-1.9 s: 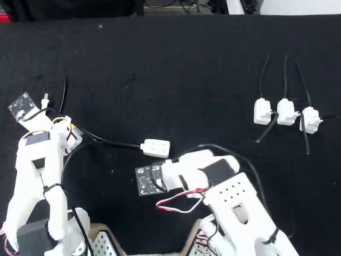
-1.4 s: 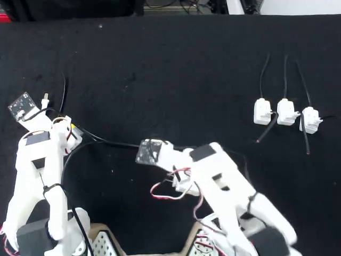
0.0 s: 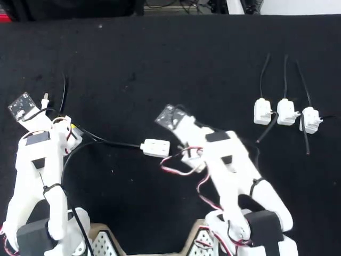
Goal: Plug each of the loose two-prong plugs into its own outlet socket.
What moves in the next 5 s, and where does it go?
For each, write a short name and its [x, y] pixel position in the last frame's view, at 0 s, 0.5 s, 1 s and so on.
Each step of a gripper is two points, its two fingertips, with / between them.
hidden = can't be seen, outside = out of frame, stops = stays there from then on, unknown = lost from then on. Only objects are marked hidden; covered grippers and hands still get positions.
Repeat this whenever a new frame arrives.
white two-prong plug with black cord: [186, 151] [187, 149] [187, 146] [190, 143] [192, 140] hidden hidden hidden [184, 150] [183, 154] [182, 155]
right gripper: [190, 149]/[186, 155] [191, 148]/[186, 154] [191, 145]/[186, 150] [193, 142]/[189, 147] [195, 140]/[189, 145] [189, 141]/[184, 147] [188, 142]/[183, 147] [188, 144]/[183, 150] [188, 149]/[183, 155] [187, 153]/[182, 158] [186, 154]/[182, 160]

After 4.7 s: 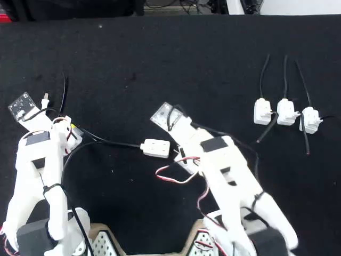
white two-prong plug with black cord: [183, 156] [182, 155] [181, 154] [181, 153] [182, 153] [184, 158] [182, 157] [191, 148] hidden hidden hidden
right gripper: [186, 154]/[182, 160] [185, 153]/[181, 159] [184, 152]/[181, 158] [184, 151]/[180, 158] [186, 151]/[181, 157] [188, 156]/[184, 162] [186, 155]/[181, 162] [194, 146]/[190, 153] [191, 158]/[188, 164] [185, 175]/[182, 182] [185, 176]/[182, 183]

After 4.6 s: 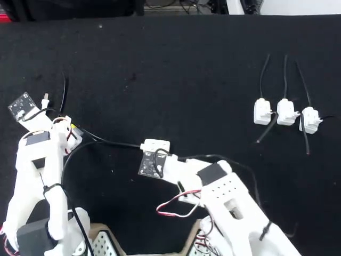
white two-prong plug with black cord: hidden hidden hidden hidden [180, 163] hidden hidden hidden hidden [183, 147] hidden
left gripper: [74, 126]/[55, 132] [74, 126]/[55, 132] [74, 126]/[55, 132] [74, 126]/[55, 132] [74, 126]/[55, 132] [74, 126]/[55, 132] [74, 126]/[55, 132] [74, 126]/[55, 132] [74, 126]/[55, 132] [74, 126]/[55, 132] [88, 128]/[67, 132]
right gripper: [184, 176]/[182, 182] [185, 176]/[182, 183] [185, 176]/[182, 183] [184, 170]/[181, 177] [180, 162]/[177, 169] [175, 165]/[172, 171] [179, 160]/[176, 166] [183, 155]/[179, 161] [185, 150]/[182, 156] [186, 145]/[182, 151] [148, 145]/[144, 152]

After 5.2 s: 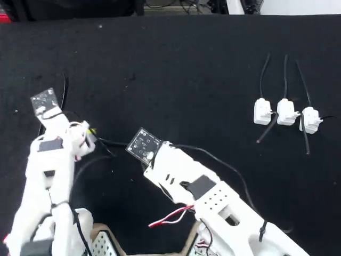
white two-prong plug with black cord: hidden hidden hidden [131, 160] [133, 162] [135, 163] [136, 164] [150, 150] [156, 141] [159, 139] [160, 139]
left gripper: [93, 129]/[71, 133] [113, 130]/[88, 133] [129, 137]/[104, 138] [129, 135]/[104, 135] [130, 136]/[105, 137] [129, 135]/[104, 136] [132, 137]/[108, 137] [108, 129]/[84, 136] [105, 129]/[81, 136] [105, 129]/[81, 136] [107, 130]/[83, 137]
right gripper: [139, 146]/[134, 152] [128, 148]/[124, 154] [127, 148]/[123, 154] [135, 158]/[131, 164] [137, 159]/[133, 165] [139, 161]/[135, 167] [140, 162]/[136, 169] [153, 148]/[149, 154] [160, 139]/[154, 144] [163, 138]/[156, 141] [164, 138]/[157, 141]

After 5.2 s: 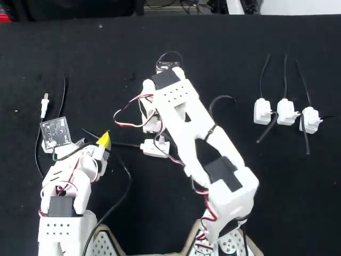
white outlet socket with black cord: [156, 148] [156, 148] [156, 148] [155, 148] [155, 149] [155, 151] [152, 152] [152, 152] [151, 154] [157, 155] [168, 151]
white two-prong plug with black cord: [161, 139] [163, 142] [163, 142] [163, 143] [162, 143] [163, 146] [160, 146] [161, 145] hidden [167, 139] [173, 137]
left gripper: [108, 131]/[84, 138] [108, 131]/[84, 138] [108, 131]/[84, 138] [108, 131]/[84, 138] [108, 131]/[84, 138] [108, 131]/[84, 138] [108, 131]/[84, 138] [95, 130]/[73, 140] [74, 126]/[54, 141] [77, 126]/[56, 140] [79, 126]/[59, 140]
right gripper: [165, 137]/[158, 140] [167, 140]/[160, 143] [167, 141]/[160, 143] [167, 142]/[160, 144] [166, 142]/[159, 145] [167, 143]/[160, 147] [163, 143]/[156, 147] [163, 141]/[159, 148] [162, 143]/[161, 150] [167, 134]/[169, 141] [181, 126]/[176, 136]

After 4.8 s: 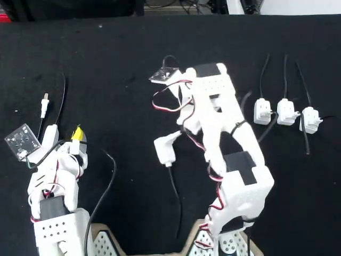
white outlet socket with black cord: [165, 151] [171, 149] [172, 150] [171, 149] hidden hidden [232, 90] [231, 88] hidden [231, 88] [231, 88]
white two-prong plug with black cord: [173, 137] hidden hidden hidden hidden hidden [243, 84] [244, 84] hidden [245, 84] [245, 84]
left gripper: [79, 126]/[59, 140] [79, 126]/[59, 140] [79, 126]/[59, 140] [79, 126]/[59, 140] [79, 126]/[59, 140] [79, 126]/[59, 140] [79, 126]/[59, 140] [79, 126]/[59, 140] [79, 126]/[59, 140] [80, 127]/[60, 141] [67, 119]/[45, 131]
right gripper: [183, 126]/[181, 134] [180, 126]/[168, 138] [181, 133]/[172, 144] [180, 137]/[172, 145] [210, 116]/[204, 122] [239, 94]/[232, 98] [248, 85]/[238, 86] [263, 64]/[248, 66] [238, 93]/[224, 99] [199, 137]/[187, 146] [186, 148]/[175, 156]

